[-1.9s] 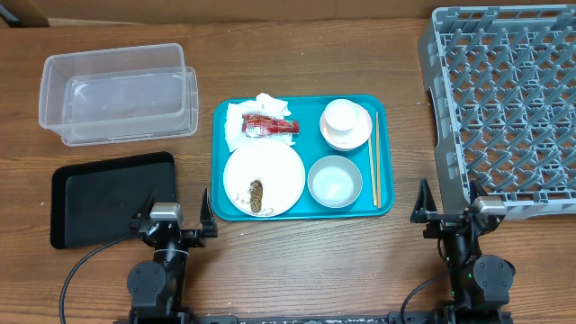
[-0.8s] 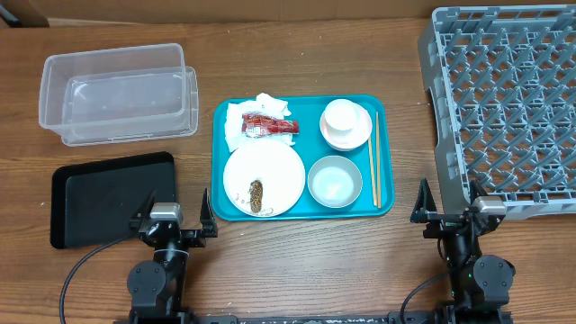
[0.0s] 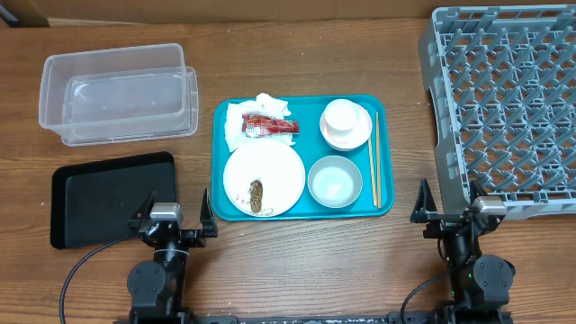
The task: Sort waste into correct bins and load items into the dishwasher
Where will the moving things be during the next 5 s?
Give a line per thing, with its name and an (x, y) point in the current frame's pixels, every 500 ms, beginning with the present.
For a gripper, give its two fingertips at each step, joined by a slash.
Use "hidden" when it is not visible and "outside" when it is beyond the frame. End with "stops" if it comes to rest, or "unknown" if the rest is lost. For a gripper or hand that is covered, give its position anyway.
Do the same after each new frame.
red snack wrapper: (269, 126) (269, 126) (269, 126) (269, 126) (269, 126) (269, 126) (269, 126) (269, 126) (269, 126) (269, 126) (257, 110)
robot's left gripper: (156, 191)/(205, 191) (210, 192)/(240, 204) (223, 193)/(241, 209) (209, 175)/(241, 171) (257, 159)/(295, 156) (242, 115)/(291, 116) (258, 124)/(290, 96) (266, 136)/(279, 99) (253, 130)/(260, 97) (257, 128)/(262, 106) (259, 117)/(260, 116)

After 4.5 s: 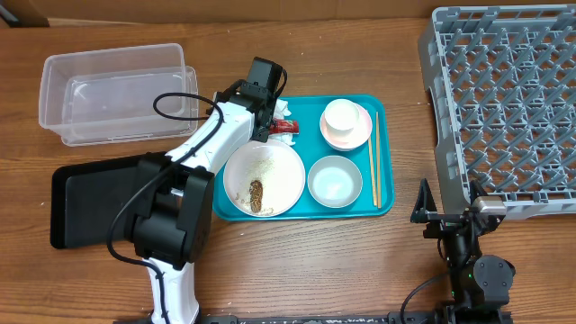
red snack wrapper: (269, 126) (257, 110) (246, 93) (191, 88) (139, 95) (135, 103) stops
robot's left gripper: (257, 128)/(262, 106) (259, 117)/(260, 116) (250, 81)/(250, 81) (157, 74)/(157, 74) (111, 107)/(112, 77) (141, 93)/(152, 49) (258, 121)/(291, 108) (235, 116)/(268, 113) (242, 135)/(261, 133) (249, 123)/(249, 123) (238, 102)/(268, 93)

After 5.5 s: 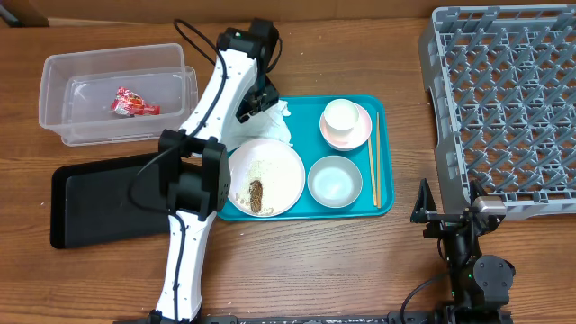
large white napkin: (256, 124) (256, 124) (256, 122) (253, 113) (238, 87) (159, 86) (139, 96) stops
robot's left gripper: (245, 119)/(263, 109) (246, 115)/(261, 104) (249, 122)/(254, 119) (248, 114)/(248, 114) (231, 71)/(231, 71) (132, 66)/(137, 57) (120, 85)/(143, 48) (230, 66)/(268, 53) (253, 102)/(283, 97) (256, 112)/(281, 108) (267, 115)/(267, 115)

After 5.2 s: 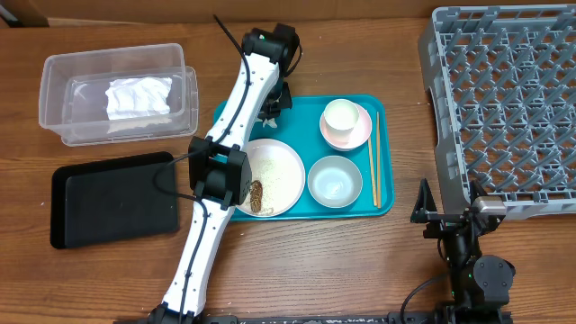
small crumpled white tissue: (264, 114) (227, 101) (177, 95) (133, 89) stops
black rectangular tray: (114, 200) (114, 200) (114, 200) (114, 200) (114, 200) (114, 200) (114, 201) (115, 212) (116, 222) (118, 224) (120, 209)
robot's left gripper: (266, 118)/(266, 118) (215, 56)/(215, 56) (111, 72)/(135, 50) (119, 79)/(154, 52) (100, 101)/(147, 69) (150, 187)/(170, 175) (165, 205)/(186, 191) (164, 209)/(180, 198) (174, 205)/(177, 203) (177, 207)/(177, 207) (181, 193)/(182, 193)

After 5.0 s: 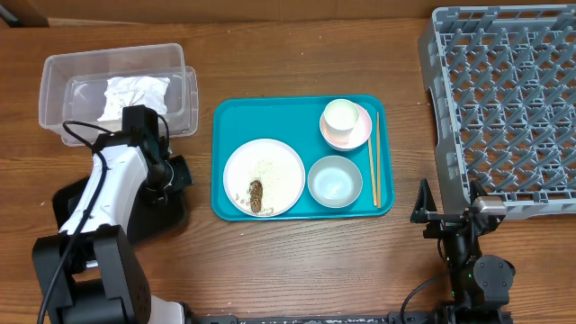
black rectangular tray: (121, 208) (118, 192) (117, 184) (111, 190) (110, 194) stops
robot's left gripper: (181, 193)/(181, 193) (179, 196)/(179, 196) (179, 198)/(179, 198) (172, 198)/(172, 198) (171, 202)/(171, 202) (165, 202)/(174, 202) (152, 169)/(164, 168) (65, 179)/(109, 156) (4, 214)/(40, 184) (42, 208)/(74, 195) (58, 206)/(65, 204)

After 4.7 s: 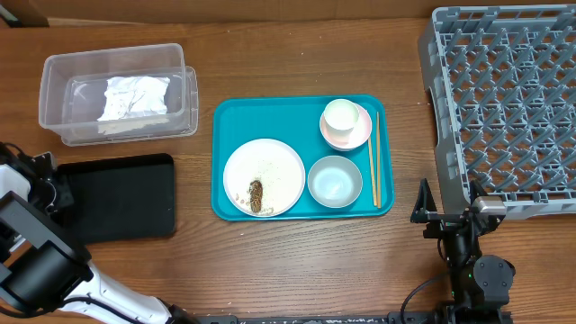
robot's left gripper: (55, 209)/(76, 202) (59, 203)/(60, 203) (57, 200)/(60, 200) (55, 194)/(57, 194) (65, 196)/(65, 196) (65, 196)/(66, 196) (58, 194)/(63, 194) (33, 200)/(78, 196) (3, 180)/(53, 169) (39, 68)/(72, 66) (168, 88)/(182, 81)

